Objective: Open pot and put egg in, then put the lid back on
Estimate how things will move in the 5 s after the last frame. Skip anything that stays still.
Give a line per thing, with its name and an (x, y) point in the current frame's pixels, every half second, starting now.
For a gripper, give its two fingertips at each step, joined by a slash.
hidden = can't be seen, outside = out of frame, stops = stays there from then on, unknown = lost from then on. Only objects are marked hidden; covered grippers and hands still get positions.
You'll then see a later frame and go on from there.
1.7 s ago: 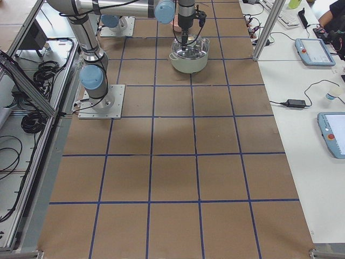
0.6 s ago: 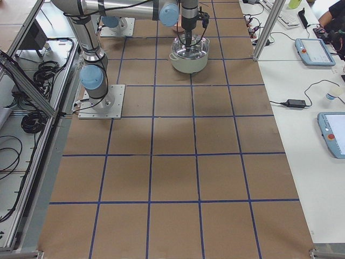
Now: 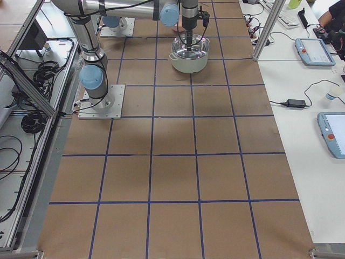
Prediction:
robot's left gripper: outside/(186, 5) (179, 2)/(187, 9) (178, 4)/(187, 10) (178, 7)/(188, 12) (176, 13)/(186, 16) (173, 19)/(183, 21) (172, 20)/(182, 22) (173, 20)/(183, 22) (173, 21)/(184, 22) (175, 23)/(185, 24) (175, 24)/(184, 25)

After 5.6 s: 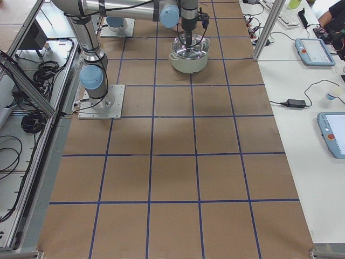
robot's left gripper: (177, 25)/(182, 25) (177, 25)/(182, 25) (177, 25)/(182, 26) (176, 25)/(182, 26) (176, 25)/(181, 26) (177, 24)/(183, 25) (178, 23)/(183, 23) (178, 18)/(183, 19) (180, 13)/(186, 14) (181, 11)/(187, 12) (182, 9)/(187, 10)
robot's right gripper: (188, 42)/(188, 52) (188, 42)/(188, 52) (188, 42)/(188, 52) (187, 42)/(188, 52) (187, 43)/(188, 53) (187, 43)/(188, 53) (188, 42)/(189, 52) (194, 32)/(195, 42) (195, 29)/(196, 38) (194, 36)/(195, 45) (192, 35)/(193, 44)

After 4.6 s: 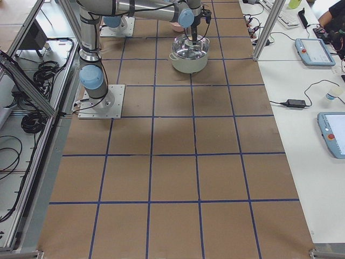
robot's left gripper: (181, 11)/(187, 12) (182, 9)/(187, 10) (182, 9)/(188, 10) (183, 7)/(189, 9) (184, 8)/(190, 9) (184, 16)/(189, 18) (188, 28)/(191, 30) (189, 35)/(191, 38) (188, 37)/(190, 41) (187, 39)/(189, 43) (190, 34)/(192, 39)
robot's right gripper: (194, 36)/(194, 45) (192, 36)/(193, 44) (192, 39)/(193, 44) (193, 36)/(194, 41) (196, 29)/(196, 34) (198, 34)/(198, 39) (197, 37)/(197, 43) stops

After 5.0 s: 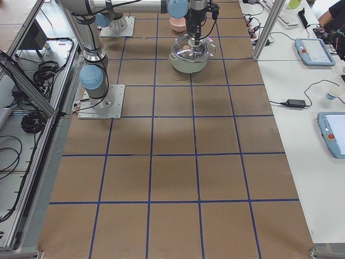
glass pot lid: (194, 48) (194, 47) (193, 45) (193, 44) (193, 43) (192, 42) (192, 41) (192, 42) stops
robot's left gripper: (190, 33)/(192, 38) (186, 12)/(190, 18) outside outside stops
robot's right gripper: (197, 39)/(197, 44) (197, 39)/(197, 45) (196, 38)/(196, 43) (196, 34)/(196, 40) (194, 31)/(194, 36) (193, 32)/(193, 37) (195, 34)/(195, 40) (195, 36)/(195, 41) stops

